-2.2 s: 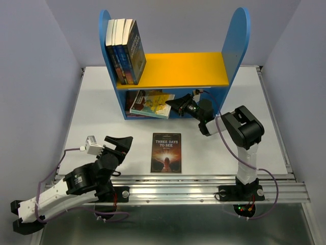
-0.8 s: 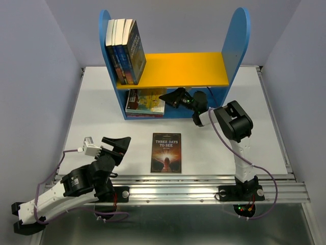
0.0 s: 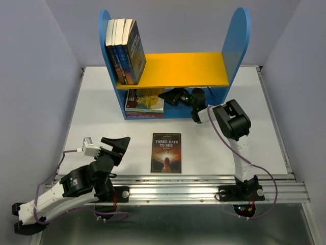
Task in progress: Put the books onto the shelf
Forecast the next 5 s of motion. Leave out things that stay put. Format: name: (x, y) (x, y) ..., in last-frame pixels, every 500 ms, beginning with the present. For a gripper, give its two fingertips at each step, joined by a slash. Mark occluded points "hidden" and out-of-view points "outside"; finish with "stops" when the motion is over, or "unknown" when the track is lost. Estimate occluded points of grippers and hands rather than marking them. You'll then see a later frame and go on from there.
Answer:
robot's left gripper: (122, 149)/(128, 138) (123, 149)/(130, 138) (126, 148)/(134, 137) (126, 148)/(133, 137) (127, 148)/(135, 137) (127, 148)/(135, 137) (127, 148)/(136, 137) (127, 148)/(135, 137) (127, 148)/(135, 137) (127, 148)/(134, 137) (128, 147)/(139, 137)
robot's right gripper: (159, 96)/(159, 97) (158, 96)/(159, 97) (158, 96)/(159, 98) (159, 93)/(161, 97) (161, 93)/(165, 98) (163, 93)/(169, 97) (165, 96)/(169, 98) (164, 97)/(167, 99) (162, 97)/(165, 99) (159, 96)/(162, 99) (160, 96)/(165, 100)

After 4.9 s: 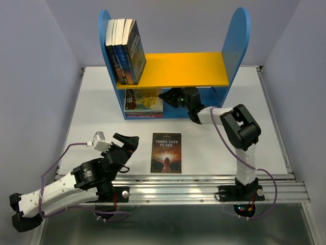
robot's left gripper: (128, 148)/(137, 137) (127, 137)/(138, 126) (133, 124)/(133, 124) (130, 117)/(130, 117) (131, 112)/(131, 112) (132, 114)/(132, 114) (132, 112)/(132, 112) (132, 113)/(132, 113) (130, 111)/(130, 111) stops
robot's right gripper: (159, 96)/(163, 99) (165, 104)/(171, 106) (162, 115)/(163, 116) (159, 112)/(160, 112) stops

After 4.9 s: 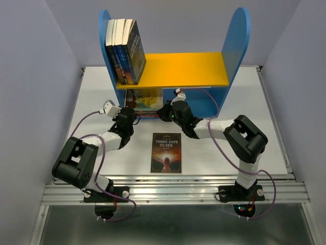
dark brown Three Days to See book: (166, 153) (166, 153) (166, 153) (166, 152) (166, 152) (164, 150) (165, 149) (166, 143) (167, 133) (165, 135) (163, 137)
robot's left gripper: (130, 109)/(130, 109) (128, 115)/(132, 111) (135, 139)/(146, 131) (144, 152)/(155, 147) (150, 153)/(153, 152) (150, 152)/(153, 151) (151, 152)/(153, 151) (146, 146)/(158, 141) (148, 137)/(158, 138) (154, 134)/(159, 141) (156, 135)/(157, 136)
robot's right gripper: (158, 111)/(158, 111) (162, 114)/(165, 114) (171, 136)/(184, 138) (172, 147)/(184, 150) (168, 146)/(178, 151) (164, 144)/(172, 147) (171, 147)/(171, 147) (172, 140)/(172, 140) (176, 133)/(176, 133) (175, 137)/(175, 137) (174, 137)/(174, 137)

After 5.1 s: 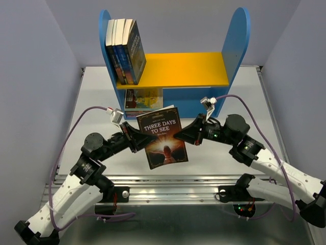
dark brown Three Days to See book: (162, 137) (155, 102) (156, 64) (154, 43) (153, 51) (147, 52) (144, 53) stops
robot's left gripper: (155, 134)/(156, 135) (143, 92)/(144, 92) (149, 51)/(151, 52) (151, 47)/(153, 48) (150, 54)/(152, 54) (144, 55)/(145, 55) (141, 56)/(143, 56) (138, 56)/(140, 56) (138, 55)/(139, 55) (135, 55)/(140, 55) (130, 49)/(138, 49)
robot's right gripper: (174, 135)/(174, 134) (180, 128)/(189, 124) (189, 126)/(202, 123) (187, 127)/(200, 124) (186, 127)/(200, 125) (186, 128)/(199, 125) (186, 128)/(199, 125) (186, 128)/(199, 125) (186, 128)/(199, 125) (185, 129)/(198, 126) (182, 130)/(196, 127)

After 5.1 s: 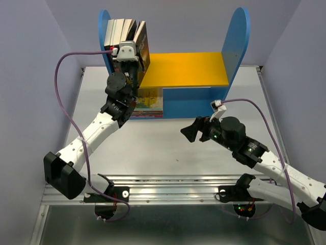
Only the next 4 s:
robot's left gripper: (127, 46)/(136, 45) (94, 34)/(117, 26) (73, 59)/(97, 48) (79, 119)/(91, 106) (81, 127)/(92, 114) (81, 128)/(93, 115) (82, 128)/(93, 115) (82, 128)/(94, 116) (85, 129)/(97, 116)
robot's right gripper: (181, 129)/(194, 126) (176, 127)/(189, 122) (154, 73)/(168, 69) (145, 57)/(158, 54) (139, 57)/(151, 54) (139, 58)/(152, 54) (144, 60)/(159, 56) (147, 70)/(163, 63) (157, 95)/(173, 88)

